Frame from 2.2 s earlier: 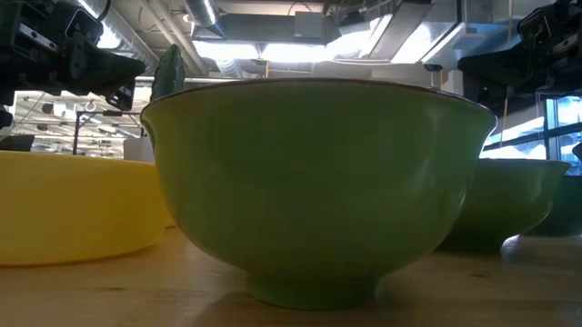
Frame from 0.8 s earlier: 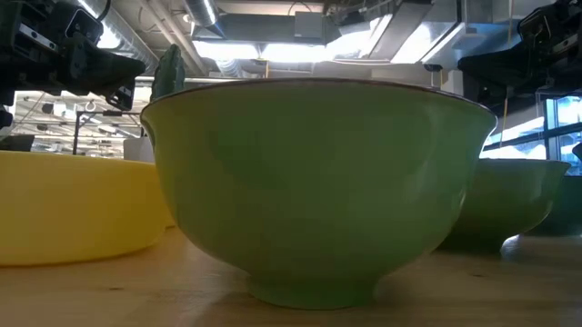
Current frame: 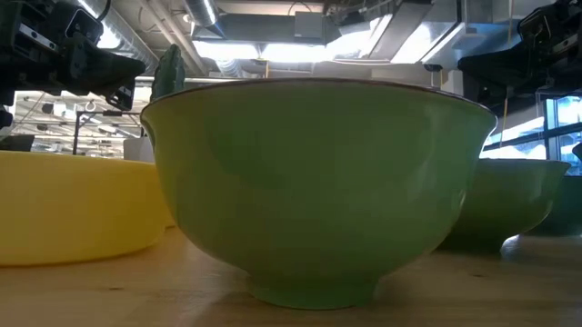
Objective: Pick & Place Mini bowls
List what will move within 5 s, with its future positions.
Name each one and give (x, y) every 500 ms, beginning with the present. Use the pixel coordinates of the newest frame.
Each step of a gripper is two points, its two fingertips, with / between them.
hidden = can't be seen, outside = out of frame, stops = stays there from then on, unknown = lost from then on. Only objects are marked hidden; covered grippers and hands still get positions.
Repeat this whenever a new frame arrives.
robot's left gripper: (144, 68)/(144, 68) (144, 68)/(144, 68) (144, 68)/(144, 68) (144, 68)/(144, 68) (148, 44)/(148, 44) (154, 42)/(154, 42) (151, 6)/(151, 6) outside (204, 53)/(204, 53) (214, 48)/(214, 47) (215, 53)/(215, 53)
robot's right gripper: (459, 69)/(457, 70) (459, 69)/(457, 70) (459, 69)/(457, 70) (459, 69)/(457, 70) (459, 69)/(457, 70) (459, 69)/(457, 70) (459, 70)/(457, 71) (459, 69)/(458, 71) (473, 14)/(471, 15) (459, 31)/(458, 32) (452, 46)/(452, 47)

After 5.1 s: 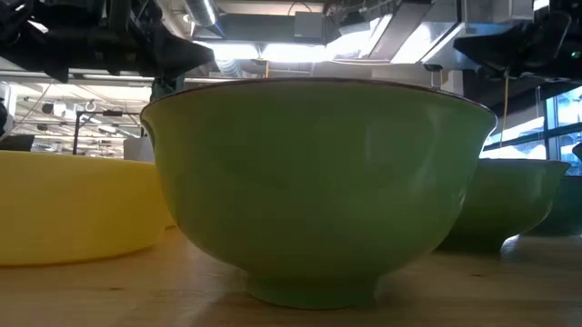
robot's left gripper: (216, 55)/(216, 55) (209, 34)/(209, 34) (204, 22)/(204, 21) (211, 44)/(211, 44) (214, 45)/(214, 45) (216, 50)/(216, 50) (216, 55)/(216, 55) (217, 57)/(217, 57) (219, 64)/(219, 64) (241, 77)/(241, 77) (261, 84)/(261, 84)
robot's right gripper: (451, 50)/(450, 50) (451, 53)/(450, 54) (450, 58)/(449, 59) (450, 64)/(449, 65) (449, 71)/(448, 71) (449, 73)/(448, 74) (450, 93)/(449, 93) (451, 101)/(450, 102) stops

